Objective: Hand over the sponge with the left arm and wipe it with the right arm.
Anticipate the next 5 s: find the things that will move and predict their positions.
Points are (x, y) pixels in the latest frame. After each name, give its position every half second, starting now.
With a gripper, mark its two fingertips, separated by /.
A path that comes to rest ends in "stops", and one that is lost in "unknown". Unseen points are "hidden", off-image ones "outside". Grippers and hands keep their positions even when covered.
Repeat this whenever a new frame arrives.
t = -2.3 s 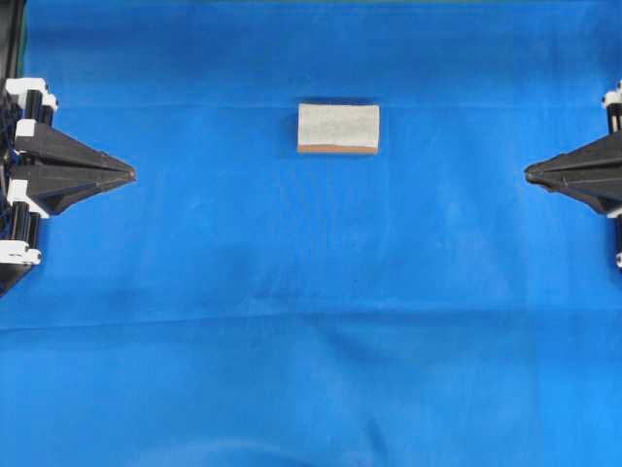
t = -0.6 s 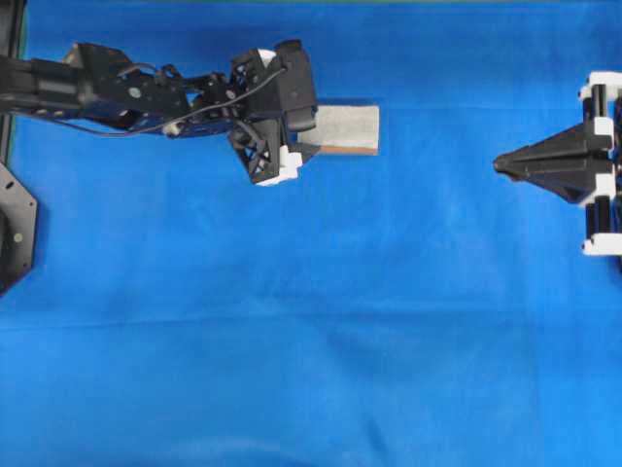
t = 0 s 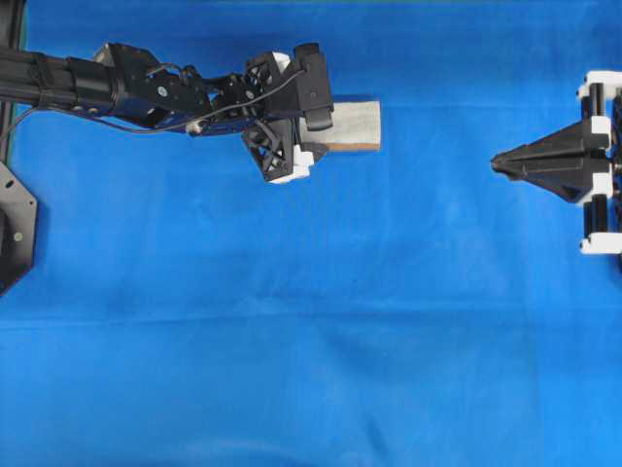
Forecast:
grey and orange sponge: (340, 126) (336, 127) (331, 158) (334, 209) (334, 214) (334, 213) (334, 213) (334, 213) (334, 211) stops
robot's left gripper: (320, 98)/(330, 156) (319, 116)/(323, 137) (311, 138)/(314, 161) (308, 197)/(309, 222) (308, 198)/(309, 223) (308, 198)/(309, 223) (309, 196)/(309, 221) (308, 200)/(309, 221) (308, 201)/(308, 221) (299, 173)/(300, 242) (253, 156)/(253, 229)
robot's right gripper: (501, 175)/(501, 154) (501, 176)/(500, 155) (498, 175)/(497, 153) (477, 169)/(478, 148) (445, 184)/(445, 162) (401, 232)/(402, 157) (346, 242)/(352, 172) (328, 241)/(337, 177) (331, 224)/(335, 189) (332, 219)/(336, 185) (341, 220)/(344, 186)

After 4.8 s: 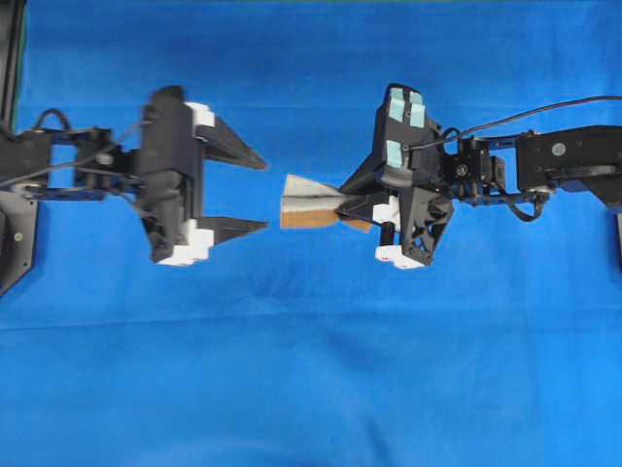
grey and orange sponge: (325, 204) (335, 218) (338, 229) (340, 210) (345, 175) (341, 236) (340, 277) (347, 205) (353, 180) (348, 265) (346, 242)
robot's left gripper: (267, 161)/(268, 233) (251, 156)/(251, 229) (249, 157)/(250, 229) (248, 158)/(248, 230) (248, 159)/(248, 231) (246, 159)/(247, 231) (247, 161)/(247, 233) (247, 164)/(246, 237) stops
robot's right gripper: (338, 219)/(341, 185) (345, 232)/(348, 200) (350, 248)/(353, 219) (353, 215)/(357, 186) (357, 167)/(363, 139) (355, 241)/(358, 212) (358, 304)/(357, 274) (359, 196)/(363, 168) (363, 163)/(369, 136) (363, 287)/(362, 257) (358, 267)/(359, 238)

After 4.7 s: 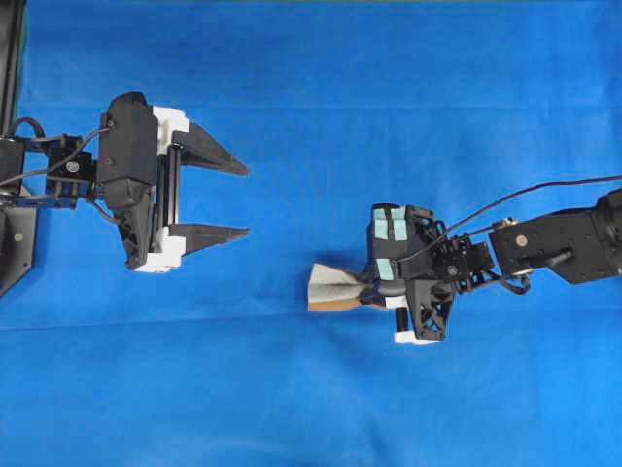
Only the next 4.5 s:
grey and orange sponge: (347, 289) (346, 212) (346, 207) (345, 203) stops
robot's left gripper: (248, 166)/(246, 239) (248, 171)/(245, 243) (247, 172)/(245, 245) (247, 173)/(245, 245) (247, 173)/(245, 245) (247, 173)/(244, 245) (234, 168)/(230, 242) (142, 150)/(134, 230) (86, 160)/(76, 236) (89, 165)/(79, 239)
robot's right gripper: (363, 309)/(361, 279) (357, 217)/(361, 189) (355, 211)/(358, 183) (353, 228)/(359, 175) (350, 227)/(357, 166) (360, 223)/(366, 153) (377, 216)/(383, 144) (486, 201)/(490, 122) (556, 209)/(559, 134) (551, 205)/(556, 133)

